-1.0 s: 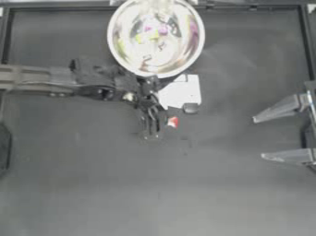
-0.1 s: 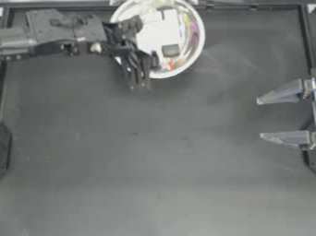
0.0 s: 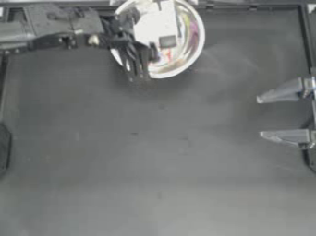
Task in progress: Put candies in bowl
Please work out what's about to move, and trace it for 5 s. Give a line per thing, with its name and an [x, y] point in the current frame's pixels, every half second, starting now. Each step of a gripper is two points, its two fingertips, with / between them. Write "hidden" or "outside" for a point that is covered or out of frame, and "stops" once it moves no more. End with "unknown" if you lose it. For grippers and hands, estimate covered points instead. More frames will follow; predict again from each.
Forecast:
red and white wrapped candy: [168, 54] [163, 26] [167, 28] [170, 37] stops
robot's left gripper: [158, 49]/[160, 56] [151, 18]/[153, 25] [156, 11]/[164, 35] [156, 8]/[165, 37] [154, 15]/[162, 50] [140, 58]/[144, 97] [120, 87]/[120, 124] [100, 91]/[100, 127] [83, 96]/[83, 125] [70, 101]/[69, 128] [58, 101]/[57, 129]
robot's right gripper: [258, 132]/[256, 91] [257, 128]/[256, 88] [257, 127]/[256, 88] [257, 127]/[256, 88] [257, 127]/[256, 87] [253, 127]/[253, 87] [249, 125]/[249, 86] [249, 124]/[249, 84] [249, 122]/[249, 82] [248, 127]/[247, 85] [248, 129]/[246, 87]

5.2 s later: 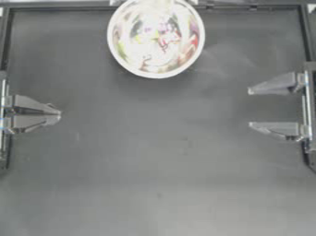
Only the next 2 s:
robot's left gripper: [54, 101]/[53, 129] [49, 102]/[48, 130] [42, 103]/[41, 130] [36, 103]/[34, 131] [27, 105]/[25, 132]
robot's right gripper: [248, 130]/[247, 88] [251, 130]/[249, 88] [251, 131]/[250, 89] [257, 129]/[256, 87] [262, 128]/[261, 86]

